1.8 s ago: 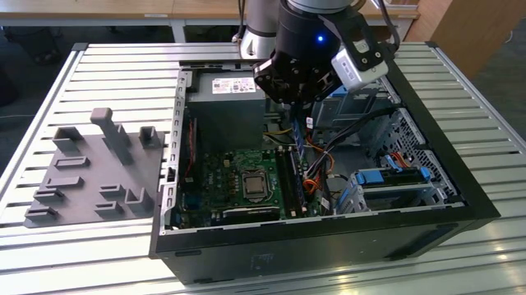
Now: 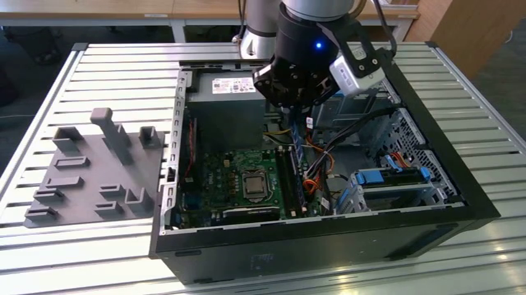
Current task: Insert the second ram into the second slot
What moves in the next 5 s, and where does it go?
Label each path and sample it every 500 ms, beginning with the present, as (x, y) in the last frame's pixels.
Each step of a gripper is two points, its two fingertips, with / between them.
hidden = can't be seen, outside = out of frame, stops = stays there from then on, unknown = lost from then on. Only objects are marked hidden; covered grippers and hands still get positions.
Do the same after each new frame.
blue RAM stick: (297, 137) (297, 138) (296, 139) (296, 140) (296, 141) (296, 142) (296, 143) (296, 144) (295, 147) (294, 152) (293, 156)
gripper: (295, 122)/(293, 122) (295, 122)/(292, 122) (295, 123)/(292, 123) (294, 124)/(292, 124) (294, 124)/(292, 125) (294, 125)/(292, 125) (294, 126)/(292, 126) (294, 126)/(292, 126) (293, 128)/(291, 128) (293, 130)/(291, 130) (292, 136)/(289, 136)

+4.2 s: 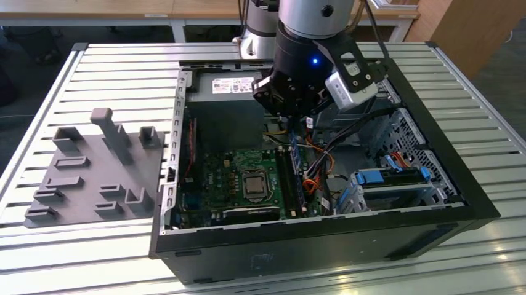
blue RAM stick: (295, 147) (294, 154) (293, 156) (293, 159) (293, 166) (293, 167) stops
gripper: (293, 130)/(291, 130) (292, 136)/(290, 136) (292, 137)/(289, 137) (291, 141)/(289, 142) (291, 145)/(288, 145) (291, 149)/(288, 149) (291, 150)/(288, 150) stops

